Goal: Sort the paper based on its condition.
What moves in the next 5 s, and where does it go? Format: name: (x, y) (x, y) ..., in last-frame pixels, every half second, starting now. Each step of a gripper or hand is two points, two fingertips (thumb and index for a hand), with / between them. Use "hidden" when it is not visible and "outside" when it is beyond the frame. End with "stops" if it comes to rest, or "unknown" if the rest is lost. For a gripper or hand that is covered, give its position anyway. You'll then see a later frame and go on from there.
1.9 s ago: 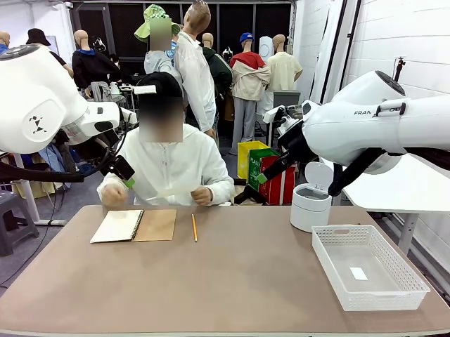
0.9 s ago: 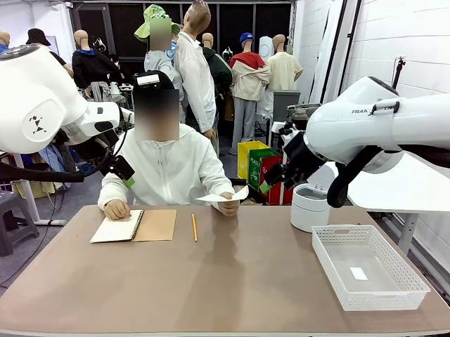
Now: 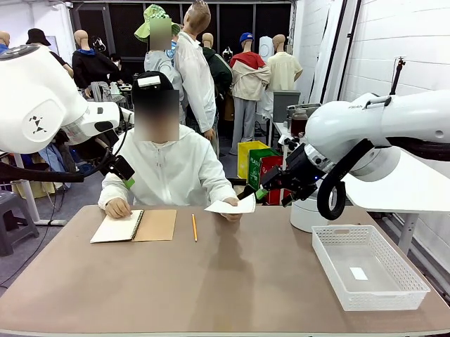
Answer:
loose white paper sheet: (233, 206) (236, 207) (238, 209) (239, 210) (241, 210) (243, 210) (246, 209) (249, 208) (252, 207) (279, 216) (312, 227)
orange pencil: (194, 227) (194, 227) (194, 227) (194, 227) (194, 227) (194, 227) (194, 227) (194, 227) (194, 227) (170, 219) (140, 208)
hand on the left: (131, 212)/(129, 216) (132, 212)/(129, 216) (132, 214)/(130, 218) (132, 214)/(130, 218) (132, 214)/(130, 219) (132, 215)/(130, 219) (132, 215)/(130, 219) (132, 215)/(130, 219) (132, 215)/(130, 219) (127, 212)/(125, 216) (121, 209)/(119, 213)
hand on the right: (224, 201)/(221, 212) (226, 202)/(223, 213) (229, 203)/(225, 214) (230, 204)/(226, 214) (231, 204)/(225, 214) (231, 204)/(224, 214) (230, 205)/(222, 214) (229, 206)/(221, 214) (228, 208)/(220, 214) (202, 208)/(195, 215) (169, 209)/(164, 216)
robot's right gripper: (283, 205)/(259, 197) (287, 218)/(265, 200) (280, 225)/(265, 198) (274, 231)/(264, 203) (267, 230)/(259, 203) (264, 228)/(258, 206) (259, 218)/(257, 211) (258, 214)/(258, 214) (263, 202)/(262, 201) (300, 199)/(300, 198) (340, 218)/(340, 217)

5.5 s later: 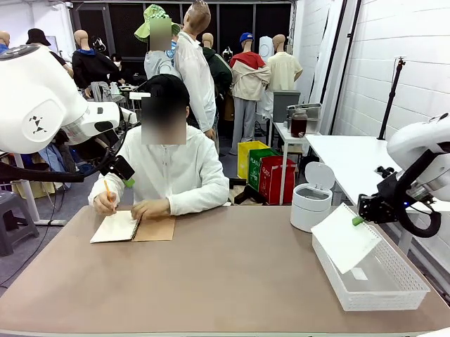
loose white paper sheet: (345, 237) (349, 248) (351, 254) (352, 261) (354, 270) stops
orange pencil: (110, 197) (111, 212) (108, 217) (109, 218) (110, 218) (108, 218) stops
hand on the left: (115, 205)/(113, 210) (120, 222)/(120, 227) (123, 227)/(122, 232) (125, 229)/(123, 234) (124, 229)/(122, 234) (120, 229)/(118, 236) stops
hand on the right: (137, 209)/(133, 217) (135, 213)/(129, 227) (135, 212)/(129, 233) stops
robot's right gripper: (355, 224)/(355, 224) (361, 235)/(361, 235) (360, 242)/(359, 242) (367, 248)/(364, 247) (385, 252)/(364, 246) (393, 245)/(360, 236) (393, 246)/(361, 237) (393, 246)/(361, 237) (393, 246)/(361, 237) (380, 229)/(349, 219) (340, 196)/(314, 195)

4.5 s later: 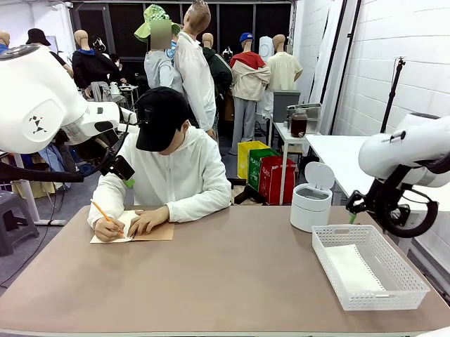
robot's right gripper: (380, 229)/(349, 219) (340, 196)/(314, 195) (319, 183)/(301, 190) (318, 184)/(301, 191) (311, 174)/(295, 184) (299, 166)/(286, 180) stops

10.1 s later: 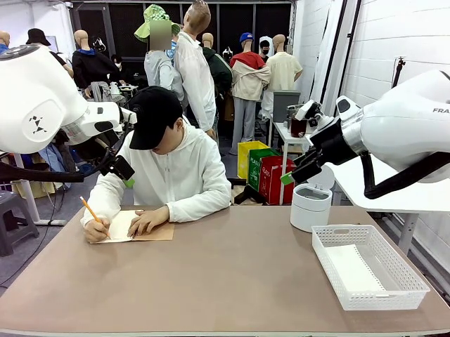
orange pencil: (96, 218) (95, 217) (95, 217) (94, 217) (91, 218) (88, 218) (89, 218) (89, 218) (87, 218) stops
hand on the left: (108, 230)/(106, 236) (108, 229)/(105, 235) (107, 229)/(105, 235) (105, 229)/(103, 235) (103, 229)/(102, 236) (102, 230)/(101, 236) (102, 230)/(101, 236) (102, 229)/(100, 236) (100, 229)/(98, 236) stops

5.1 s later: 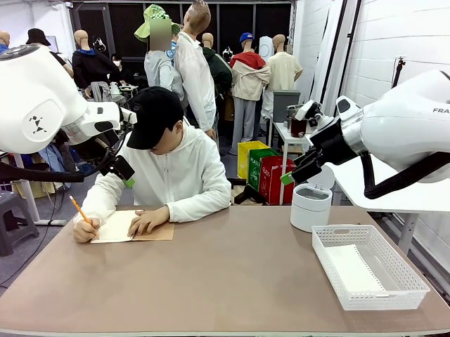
orange pencil: (84, 217) (83, 217) (82, 216) (82, 217) (102, 215) (139, 214) (175, 224) (196, 230) stops
white notebook page: (117, 226) (117, 226) (117, 226) (117, 226) (117, 226) (117, 226) (117, 226) (117, 225) (118, 223) (123, 219) (131, 213)
hand on the left: (97, 229)/(95, 235) (96, 229)/(94, 235) (95, 229)/(92, 235) (91, 226)/(86, 232) (103, 217)/(96, 221) (126, 213)/(117, 216) (129, 224)/(118, 231) (131, 226)/(129, 234) (130, 225)/(126, 236) (133, 220)/(127, 231) (148, 213)/(142, 220)
hand on the right: (135, 211)/(128, 234) (135, 211)/(128, 234) (135, 211)/(128, 234) (135, 211)/(128, 234) (136, 210)/(132, 226) (144, 211)/(144, 216) (172, 217)/(174, 222) (184, 219)/(188, 225) (155, 214)/(158, 224) (143, 221)/(137, 237) (145, 222)/(139, 238)

